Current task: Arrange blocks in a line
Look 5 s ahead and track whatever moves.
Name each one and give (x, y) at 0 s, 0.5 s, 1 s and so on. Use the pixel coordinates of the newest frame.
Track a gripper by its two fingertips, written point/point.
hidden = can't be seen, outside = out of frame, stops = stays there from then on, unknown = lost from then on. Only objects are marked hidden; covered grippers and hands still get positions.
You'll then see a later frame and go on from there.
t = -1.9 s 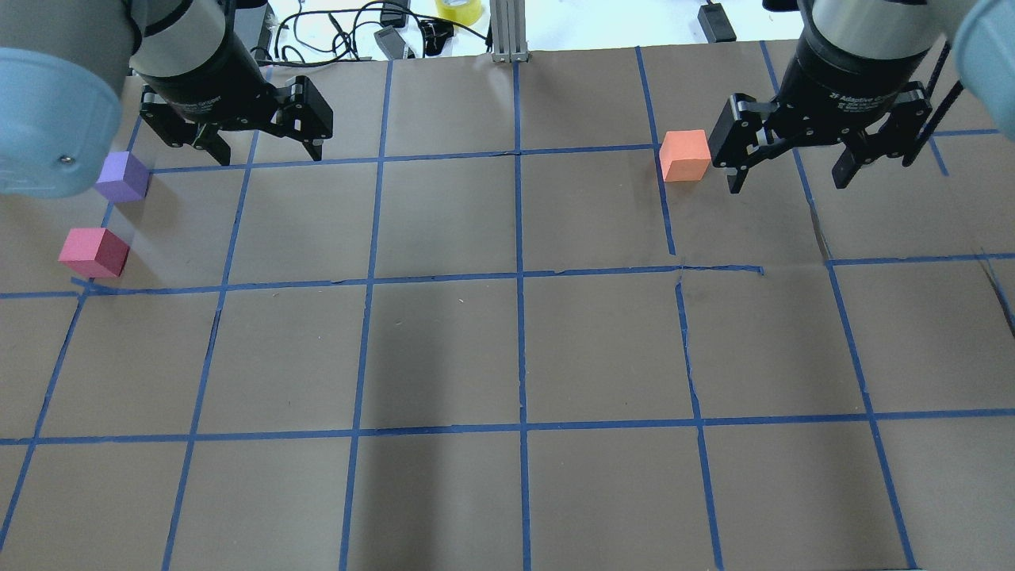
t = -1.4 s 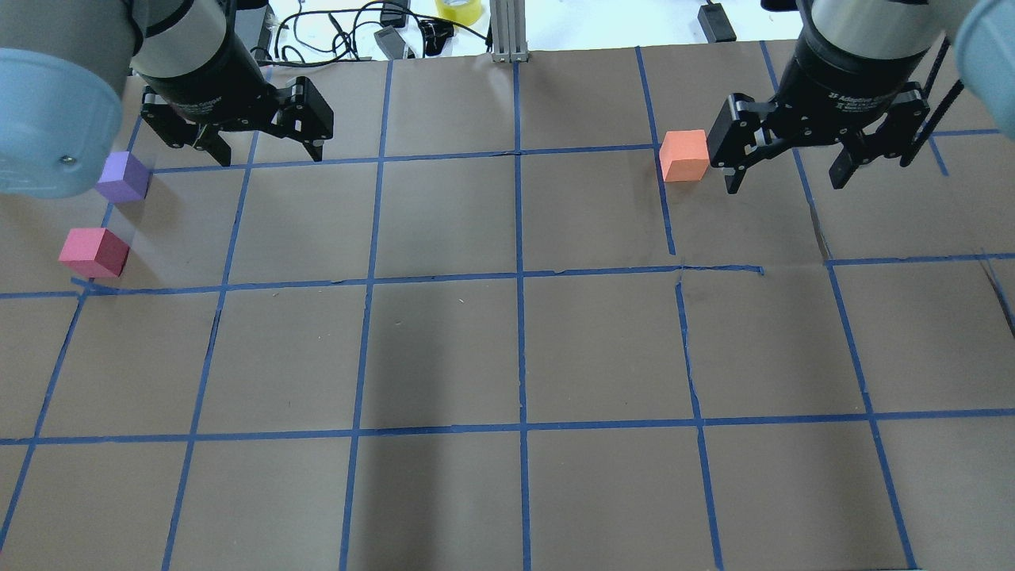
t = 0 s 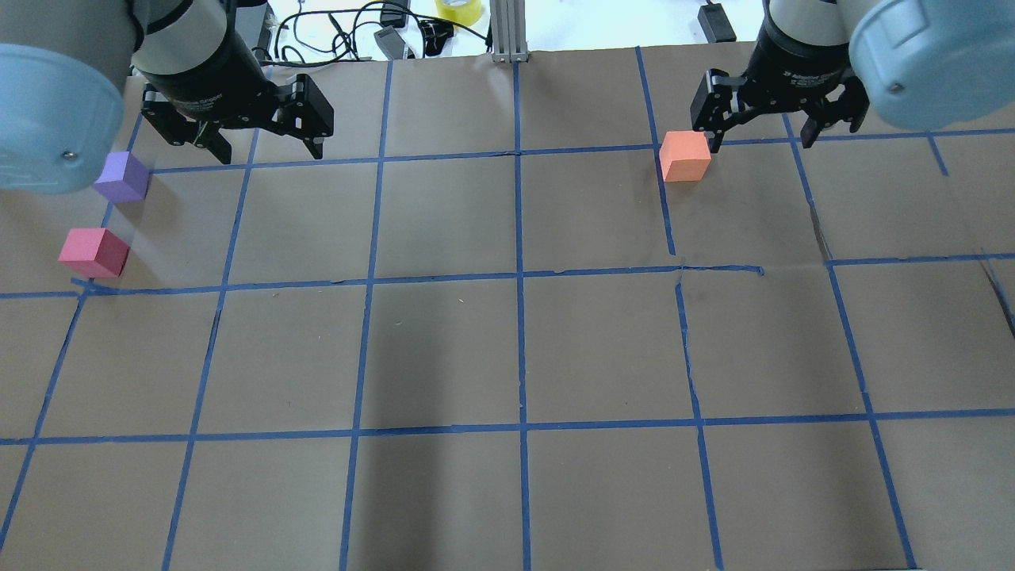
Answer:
orange block: (685, 155) (685, 155) (685, 155) (685, 155) (685, 155) (684, 155) (645, 145) (583, 144) (482, 162) (442, 187) (432, 196)
robot's right gripper: (708, 126)/(785, 120) (668, 121)/(729, 116) (653, 135)/(707, 131) (653, 134)/(705, 132) (659, 131)/(711, 130) (658, 149)/(705, 147) (655, 133)/(688, 133) (560, 126)/(594, 134) (470, 143)/(500, 158) (425, 172)/(454, 187) (417, 167)/(455, 187)

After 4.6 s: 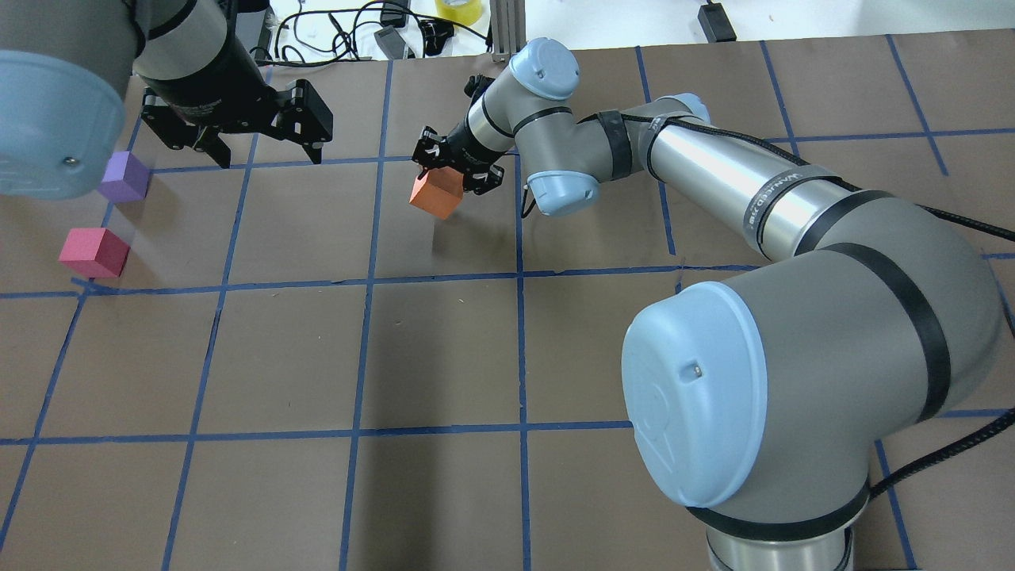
orange block: (438, 190) (429, 197) (412, 205) (412, 205) (412, 205) (412, 205) (412, 205) (412, 205) (412, 205) (412, 205) (403, 201)
robot's left gripper: (231, 161)/(314, 156) (227, 160)/(311, 156) (230, 161)/(313, 157) (286, 168)/(356, 162) (332, 194)/(390, 189) (361, 208)/(415, 203) (376, 204)/(426, 216) (384, 188)/(428, 210) (388, 194)/(430, 217) stops
robot's right gripper: (424, 173)/(453, 188) (416, 165)/(455, 186) (431, 124)/(478, 153) (527, 88)/(581, 113) (639, 124)/(712, 122) (713, 111)/(796, 98) (725, 110)/(812, 96) (719, 117)/(808, 107) (704, 149)/(791, 138) stops

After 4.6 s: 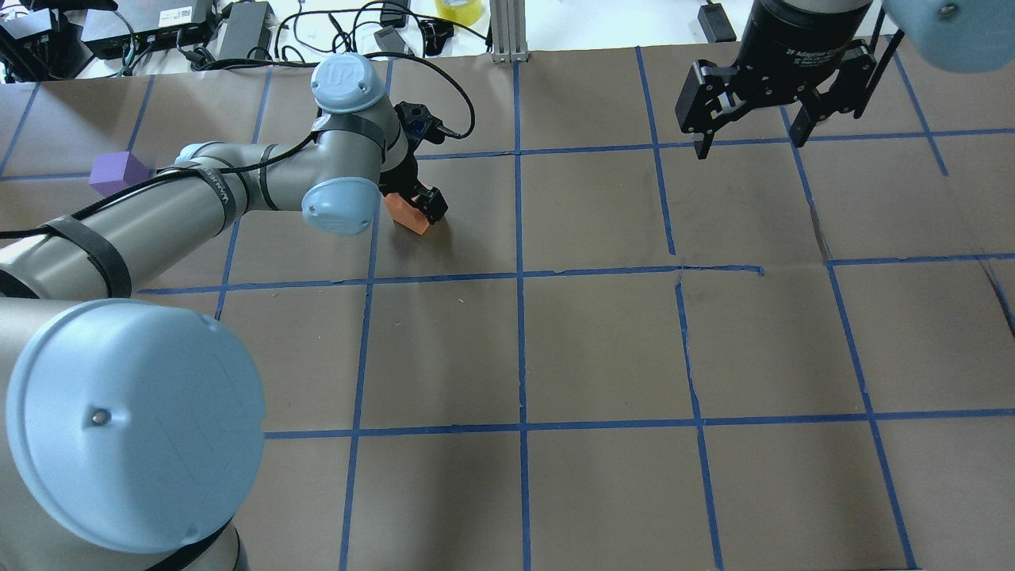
orange block: (412, 205) (402, 200) (392, 195) (363, 185) (249, 164) (113, 166) (75, 176) (78, 183) (82, 190) (87, 196) (94, 202)
robot's left gripper: (391, 196)/(432, 217) (395, 191)/(435, 213) (401, 196)/(428, 211) (363, 178)/(391, 191) (247, 150)/(281, 159) (102, 159)/(139, 168) (64, 168)/(98, 173) (72, 181)/(104, 180) (68, 190)/(100, 186) (75, 197)/(107, 193) (85, 203)/(115, 201)
robot's right gripper: (704, 151)/(791, 141) (703, 154)/(790, 144) (701, 156)/(787, 146) (704, 155)/(791, 144) (705, 152)/(793, 142) (704, 148)/(793, 139) (707, 155)/(796, 145) (704, 168)/(791, 158) stops

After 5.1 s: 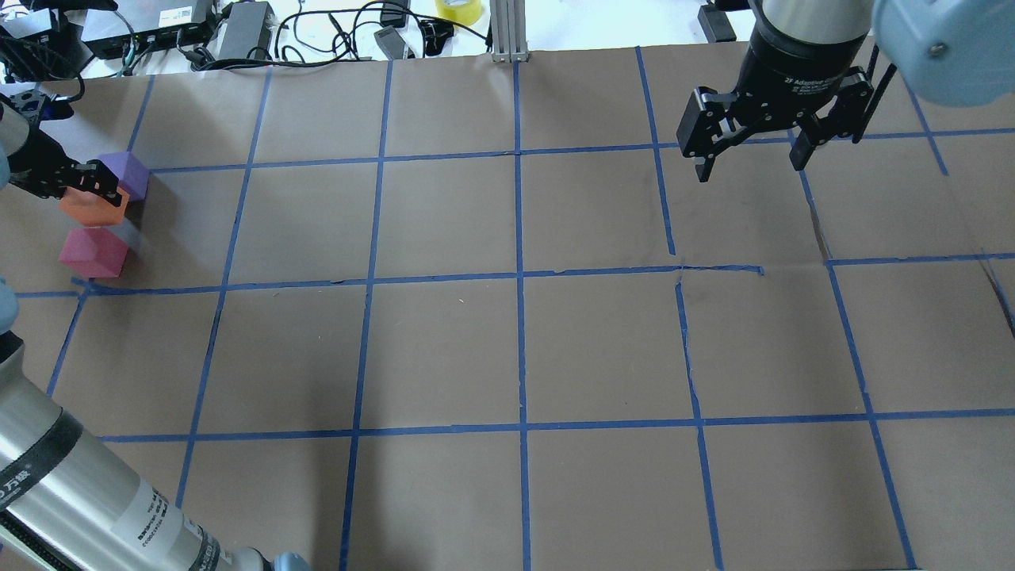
robot's left gripper: (86, 203)/(116, 201) (93, 209)/(123, 207) (99, 212)/(128, 210) (99, 211)/(128, 210) (100, 210)/(128, 210) (99, 211)/(128, 211) (99, 212)/(127, 212) (99, 213)/(128, 213) (90, 211)/(130, 210) (39, 176)/(93, 176) outside/(21, 148)

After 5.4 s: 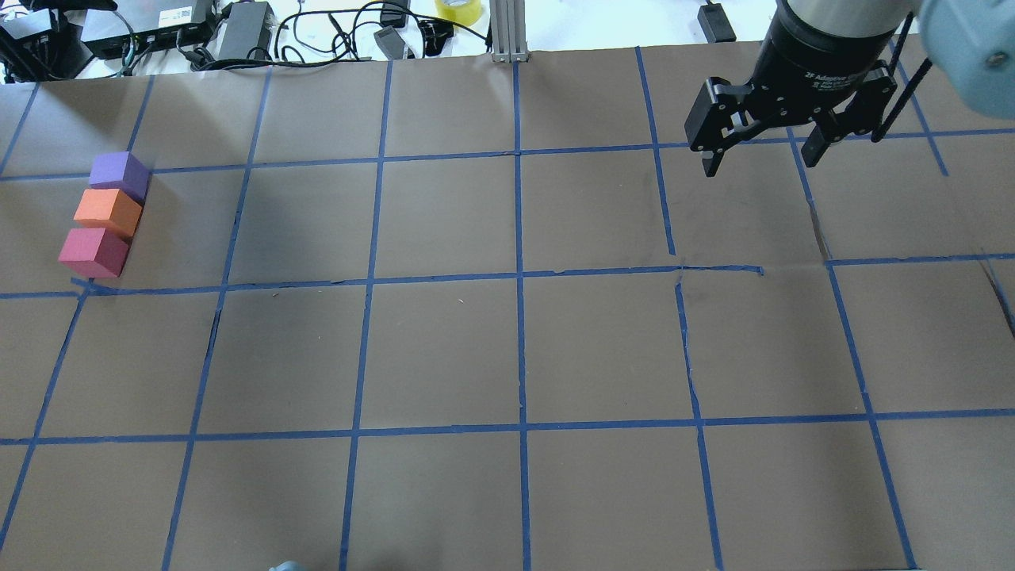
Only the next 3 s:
robot's left gripper: outside (82, 140)/(162, 139) (241, 156)/(324, 155) (249, 165)/(334, 167) stops

